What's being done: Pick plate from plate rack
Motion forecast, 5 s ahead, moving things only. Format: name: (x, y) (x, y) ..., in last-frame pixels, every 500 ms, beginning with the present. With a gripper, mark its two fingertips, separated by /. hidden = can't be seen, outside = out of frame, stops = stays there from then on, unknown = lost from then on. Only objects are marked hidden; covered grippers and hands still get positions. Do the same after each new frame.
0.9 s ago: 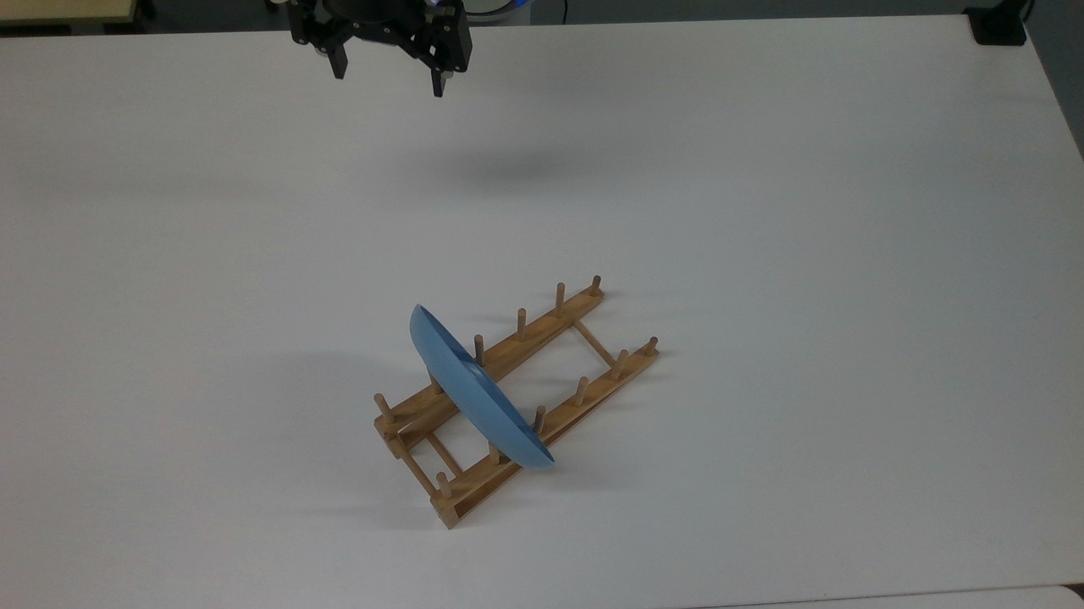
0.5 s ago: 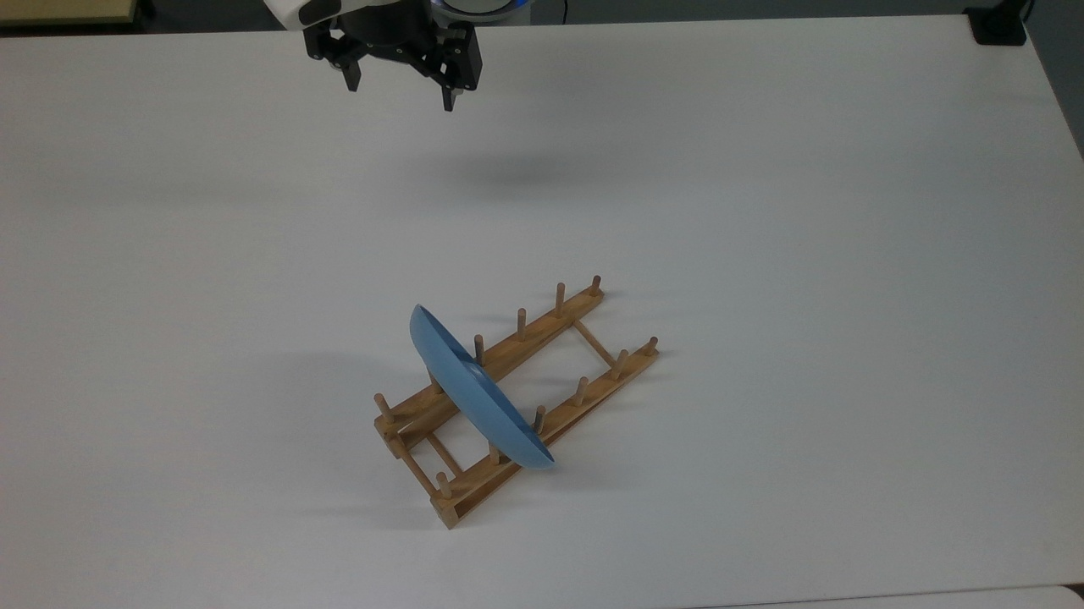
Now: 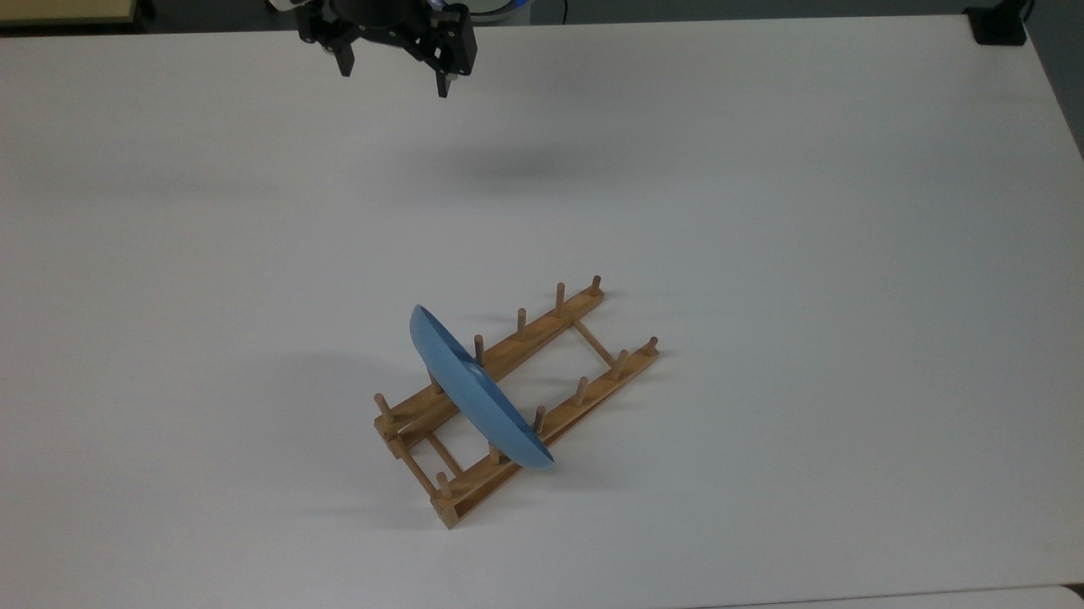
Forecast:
blue plate: (479, 389) (479, 389) (479, 389) (479, 389) (479, 389) (479, 389) (479, 389) (479, 389) (481, 391) (500, 421) (513, 373)
wooden plate rack: (515, 396) (515, 396) (515, 396) (515, 396) (515, 396) (515, 396) (515, 396) (515, 396) (515, 396) (535, 412) (556, 409)
gripper: (352, 69)/(441, 87) (351, 75)/(441, 94) (349, 86)/(440, 104) (353, 100)/(444, 117) (361, 120)/(455, 136) (352, 185)/(446, 201) (396, 236)/(486, 246) (380, 313)/(465, 328) (400, 357)/(453, 366) (430, 362)/(443, 364) (414, 304)/(423, 306)

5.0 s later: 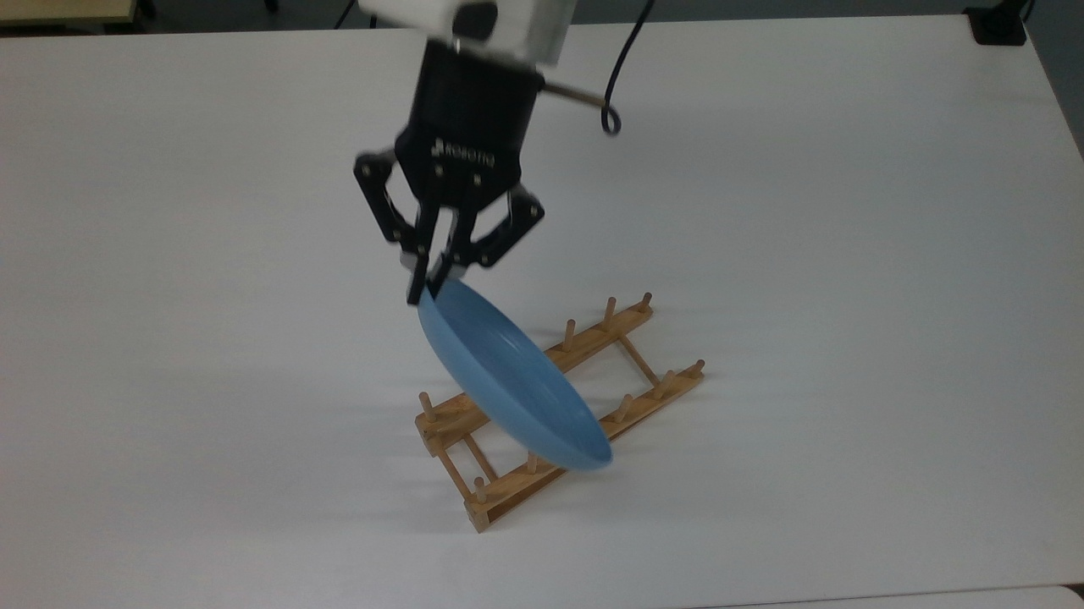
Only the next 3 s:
blue plate: (513, 374) (416, 284) (374, 165) (396, 223) (406, 241) stops
gripper: (414, 305)/(424, 307) (312, 231)/(321, 233) (279, 136)/(285, 136) (315, 202)/(321, 202) (326, 228)/(336, 227) (260, 209)/(324, 207) (319, 117)/(405, 122)

